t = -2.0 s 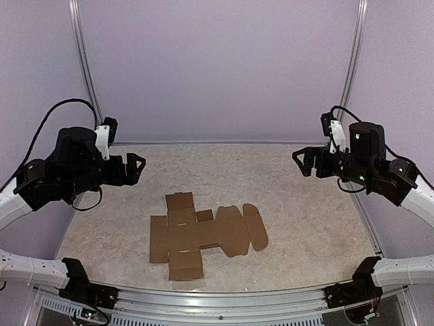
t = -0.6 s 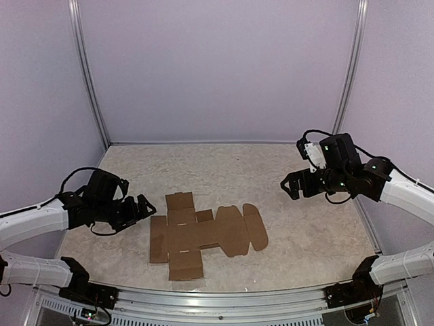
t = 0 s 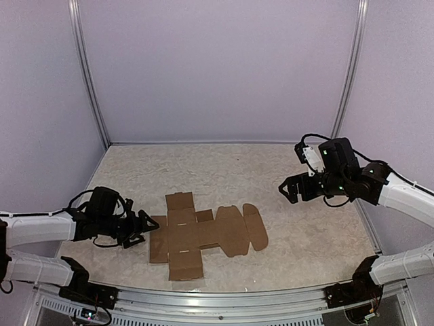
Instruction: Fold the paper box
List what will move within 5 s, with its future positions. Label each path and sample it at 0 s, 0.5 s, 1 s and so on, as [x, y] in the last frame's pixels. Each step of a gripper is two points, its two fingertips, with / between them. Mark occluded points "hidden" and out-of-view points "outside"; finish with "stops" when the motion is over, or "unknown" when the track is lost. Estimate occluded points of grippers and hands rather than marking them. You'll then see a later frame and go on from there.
brown cardboard box blank: [203, 235] [204, 235] [208, 234] [208, 228] [208, 222] [207, 216] [210, 218] [219, 225] [230, 230] [234, 233] [235, 236]
robot's left gripper: [144, 238]/[158, 225] [153, 238]/[163, 227] [158, 239]/[163, 233] [162, 233]/[162, 233] [164, 209]/[164, 209] [169, 194]/[170, 194] [178, 192]/[178, 192] [199, 189]/[199, 190] [217, 192]/[217, 193] [220, 196]/[220, 196] [220, 196]/[221, 197]
robot's right gripper: [280, 189]/[303, 181] [279, 190]/[302, 183] [278, 190]/[301, 182] [277, 190]/[299, 183] [271, 181]/[290, 171] [257, 179]/[268, 156] [243, 175]/[250, 147] [243, 186]/[249, 160] [249, 188]/[253, 170] [247, 187]/[249, 175] [245, 188]/[247, 182]

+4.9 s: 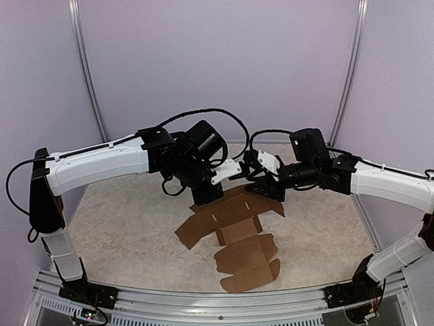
brown cardboard box blank: [235, 235] [235, 238] [234, 235] [229, 226] [219, 216] [213, 214] [212, 224] [212, 231] [216, 233] [222, 234] [219, 237]
robot's left gripper: [220, 196]/[221, 197] [219, 192]/[221, 200] [183, 157]/[204, 179] [152, 167]/[176, 175] [149, 187]/[172, 191] [152, 187]/[173, 189] [154, 187]/[170, 189] [165, 197]/[173, 199] [172, 202]/[172, 202] [179, 207]/[179, 207] [179, 209]/[180, 210]
robot's right gripper: [245, 189]/[247, 180] [246, 188]/[246, 188] [249, 192]/[249, 192] [253, 178]/[253, 178] [251, 171]/[251, 171] [247, 174]/[247, 174] [245, 182]/[245, 182] [243, 191]/[243, 191] [241, 189]/[241, 189] [240, 188]/[246, 178] [238, 184]/[245, 170]

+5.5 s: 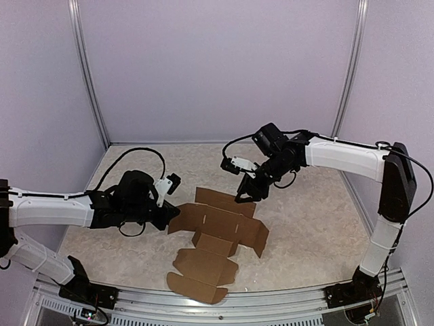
brown cardboard box blank: [216, 242] [215, 241] [214, 240] [218, 247] [210, 231] [206, 227] [203, 224] [201, 219] [201, 221] [202, 227] [204, 234]
robot's left gripper: [178, 211]/[179, 212] [179, 211]/[179, 211] [179, 211]/[179, 211] [171, 204]/[181, 210] [169, 171]/[180, 173] [183, 163]/[187, 163] [193, 173]/[193, 173] [201, 178]/[201, 178] [212, 181]/[212, 181] [216, 180]/[216, 180] [190, 181]/[190, 181]
robot's right gripper: [237, 200]/[240, 193] [235, 199]/[236, 195] [232, 198]/[232, 198] [234, 203]/[234, 203] [233, 193]/[233, 193] [228, 192]/[228, 192] [228, 188]/[228, 188] [227, 183]/[227, 183] [228, 188]/[228, 188] [230, 189]/[230, 189] [229, 197]/[229, 197]

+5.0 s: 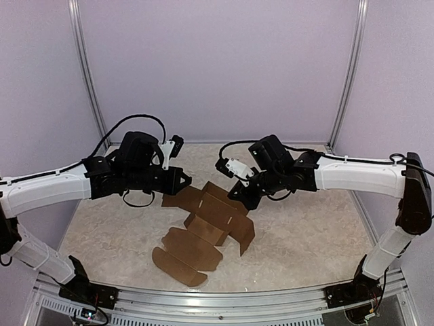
brown cardboard box blank: [203, 232] [207, 240] [211, 244] [214, 249] [212, 243] [214, 238] [216, 239] [217, 244] [217, 246] [216, 247] [214, 248]
robot's left gripper: [190, 181]/[190, 181] [165, 190]/[165, 190] [158, 193]/[158, 193] [160, 197]/[160, 197] [168, 200]/[168, 200] [177, 211]/[177, 211] [180, 217]/[184, 217] [178, 218]/[188, 221] [181, 226]/[191, 231] [185, 228]/[196, 233] [182, 224]/[198, 232]
robot's right gripper: [229, 197]/[229, 197] [232, 199]/[232, 199] [230, 207]/[230, 207] [230, 212]/[230, 212] [226, 207]/[226, 207] [224, 205]/[224, 205] [221, 209]/[221, 209] [220, 215]/[220, 215] [220, 217]/[220, 217] [219, 220]/[219, 220] [217, 223]/[217, 223]

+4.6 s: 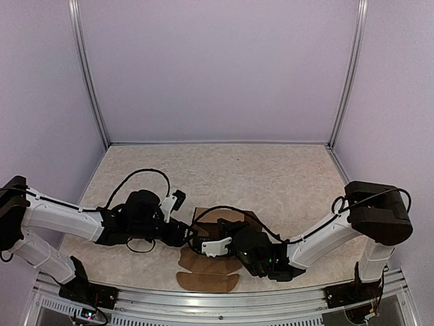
brown cardboard box blank: [216, 247] [214, 248] [211, 249] [206, 247] [205, 242] [208, 240] [212, 239] [216, 239] [221, 240] stops
robot's left gripper: [185, 227]/[197, 233] [182, 224]/[198, 232] [187, 224]/[199, 230] [192, 221]/[193, 221] [201, 212]/[202, 213] [204, 206]/[204, 206] [210, 210]/[211, 211] [217, 211]/[218, 212] [220, 212]/[221, 213] [215, 213]/[222, 220] [211, 213]/[218, 219]
robot's right gripper: [219, 221]/[219, 221] [217, 223]/[217, 223] [213, 224]/[213, 224] [210, 222]/[210, 222] [203, 229]/[208, 212] [217, 212]/[229, 190] [232, 191]/[232, 191] [228, 193]/[228, 193] [223, 201]/[223, 201] stops

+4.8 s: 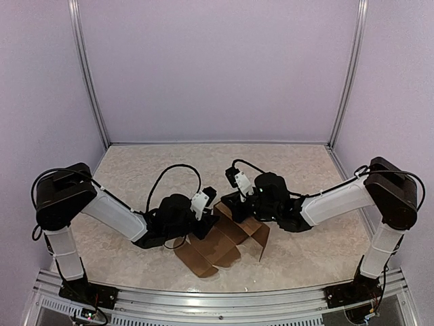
brown cardboard box blank: [220, 238] [220, 238] [220, 238] [219, 237] [219, 237] [220, 237] [220, 237] [221, 238] [220, 238] [218, 236] [215, 229]
robot's left gripper: [211, 212]/[219, 218] [212, 210]/[219, 216] [219, 204]/[225, 209] [223, 206]/[228, 210] [225, 209]/[226, 209] [223, 208]/[228, 212] [224, 209]/[225, 210] [223, 208]/[228, 212] [224, 209]/[225, 209] [217, 206]/[218, 207] [207, 198]/[208, 199]
robot's right gripper: [222, 200]/[222, 200] [222, 200]/[222, 200] [222, 200]/[222, 200] [222, 200]/[222, 200] [222, 198]/[222, 198] [222, 200]/[222, 200] [221, 199]/[221, 199] [221, 200]/[221, 200] [221, 200]/[221, 200] [224, 197]/[224, 197] [240, 186]/[240, 186]

